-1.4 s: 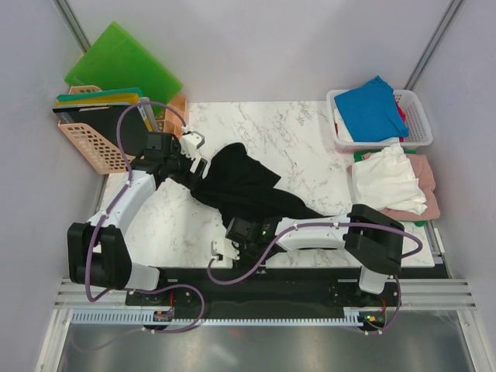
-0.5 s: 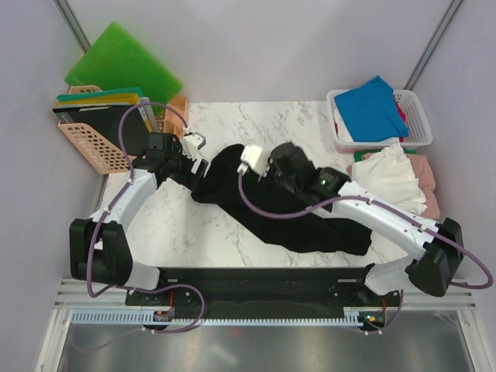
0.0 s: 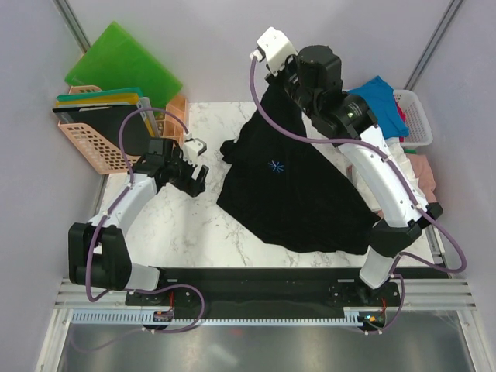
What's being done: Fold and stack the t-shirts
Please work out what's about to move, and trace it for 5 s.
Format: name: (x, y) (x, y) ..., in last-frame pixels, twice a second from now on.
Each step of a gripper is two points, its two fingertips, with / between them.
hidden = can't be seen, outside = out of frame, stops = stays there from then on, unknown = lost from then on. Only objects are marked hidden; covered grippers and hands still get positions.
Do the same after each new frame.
black t-shirt with blue star: (291, 186) (291, 189) (292, 192) (293, 194) (295, 192) (294, 190) (294, 189) (294, 189) (290, 189) (280, 191) (260, 191)
robot's left gripper: (186, 177)/(204, 190) (192, 185)/(208, 197) (198, 181)/(213, 194) (207, 160)/(222, 175) (205, 170)/(221, 186) (205, 175)/(220, 191) (208, 186)/(223, 200) (218, 189)/(232, 198) (228, 197)/(228, 197) (204, 189)/(204, 189) (174, 187)/(175, 187)
robot's right gripper: (283, 67)/(283, 67) (305, 64)/(305, 64) (298, 94)/(298, 94) (260, 138)/(260, 138) (317, 102)/(317, 102) (341, 93)/(364, 81) (323, 140)/(345, 126) (317, 161)/(337, 147) (315, 161)/(335, 147) (315, 163)/(335, 149) (318, 167)/(338, 152)

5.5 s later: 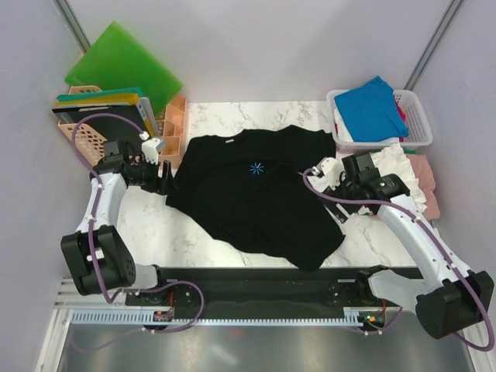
black t-shirt with blue star: (258, 191) (258, 191) (258, 191) (258, 191) (258, 191) (258, 191) (258, 191) (258, 189) (259, 175) stops
robot's left gripper: (163, 184)/(179, 190) (163, 183)/(179, 189) (165, 183)/(180, 188) (168, 181)/(183, 187) (168, 187)/(184, 194) (167, 187)/(183, 193) (167, 188)/(183, 195) (168, 189)/(183, 196) (169, 193)/(184, 198) (171, 196)/(185, 202) (175, 195)/(189, 201)
robot's right gripper: (334, 214)/(351, 196) (332, 239)/(342, 226) (341, 233)/(341, 233) (344, 236)/(351, 227) (312, 238)/(315, 222) (273, 247)/(273, 231) (266, 266)/(266, 250) (265, 251)/(265, 251) (295, 178)/(299, 169) (309, 204)/(319, 184) (294, 217)/(303, 201)

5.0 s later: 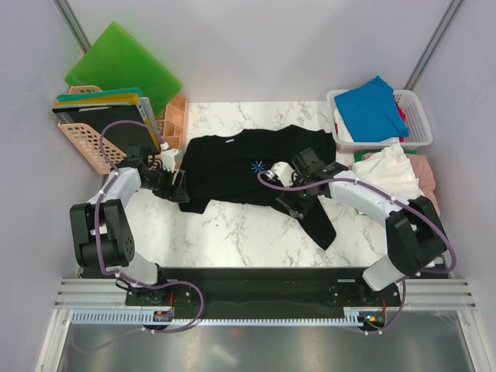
robot's right gripper: (292, 215)/(301, 200) (290, 204)/(291, 204) (315, 187)/(315, 187) (302, 200)/(316, 186) (291, 214)/(305, 202) (297, 207)/(297, 207) (320, 196)/(320, 196) (342, 207)/(359, 195) (322, 214)/(332, 203) (304, 222)/(311, 209) (297, 221)/(304, 208)

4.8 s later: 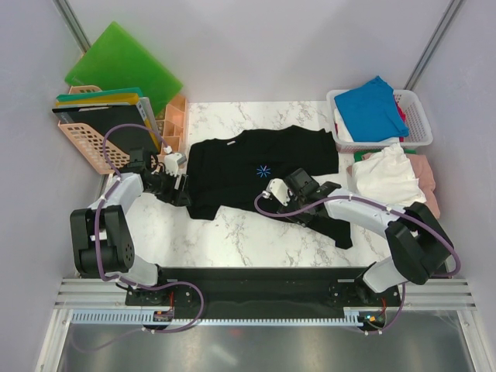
black t-shirt with blue star: (269, 177) (269, 177) (269, 177) (268, 177) (268, 177) (273, 176) (282, 174) (295, 172) stops
robot's left gripper: (178, 198)/(192, 204) (177, 198)/(191, 205) (178, 199)/(192, 205) (178, 199)/(192, 206) (179, 199)/(193, 206) (179, 201)/(192, 208) (181, 204)/(194, 211) (197, 210)/(208, 219) (258, 176)/(265, 196) (274, 196)/(281, 215) (290, 203)/(295, 224)
robot's right gripper: (297, 221)/(304, 208) (300, 223)/(306, 211) (304, 223)/(305, 222) (306, 209)/(306, 209) (309, 195)/(309, 195) (330, 176)/(330, 176) (388, 144)/(388, 144) (367, 145)/(367, 145) (365, 152)/(365, 152) (363, 162)/(363, 162) (360, 170)/(360, 170)

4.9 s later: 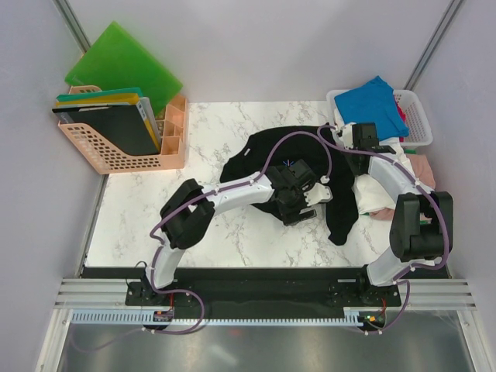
black t-shirt with blue star: (297, 174) (297, 174) (297, 174) (296, 174) (295, 174) (295, 174) (295, 174) (295, 175) (296, 172) (298, 170) (304, 165)
robot's left gripper: (288, 203)/(294, 223) (285, 204)/(291, 225) (267, 189)/(275, 210) (282, 200)/(288, 219) (292, 215)/(296, 231) (291, 213)/(296, 229) (288, 209)/(293, 224) (289, 216)/(289, 216) (264, 180)/(264, 180) (172, 155)/(172, 155) (150, 132)/(150, 132)
robot's right gripper: (360, 170)/(360, 170) (359, 172)/(359, 172) (360, 170)/(360, 170) (356, 171)/(356, 171) (356, 171)/(356, 171) (356, 173)/(356, 173) (356, 174)/(356, 174) (356, 174)/(356, 174) (363, 168)/(363, 168) (380, 121)/(380, 121) (410, 103)/(410, 103)

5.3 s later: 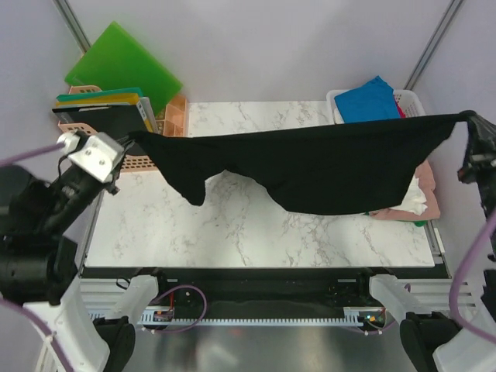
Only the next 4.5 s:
black t-shirt with blue star: (308, 161) (284, 185) (273, 175) (264, 171) (331, 225) (350, 256) (341, 252) stops
robot's left gripper: (132, 134)/(132, 134) (122, 134)/(122, 134) (118, 118)/(118, 118) (111, 119)/(111, 119) (62, 145)/(62, 145) (151, 120)/(151, 120) (193, 151)/(193, 151) (209, 169)/(211, 171) (238, 195)/(242, 215) (305, 237)/(299, 264)
robot's right gripper: (473, 109)/(473, 109) (464, 106)/(464, 106) (439, 105)/(439, 105) (453, 86)/(453, 86) outside (403, 116)/(403, 116) (360, 124)/(360, 124) (338, 120)/(357, 114) (380, 119)/(411, 115) (370, 147)/(398, 141)

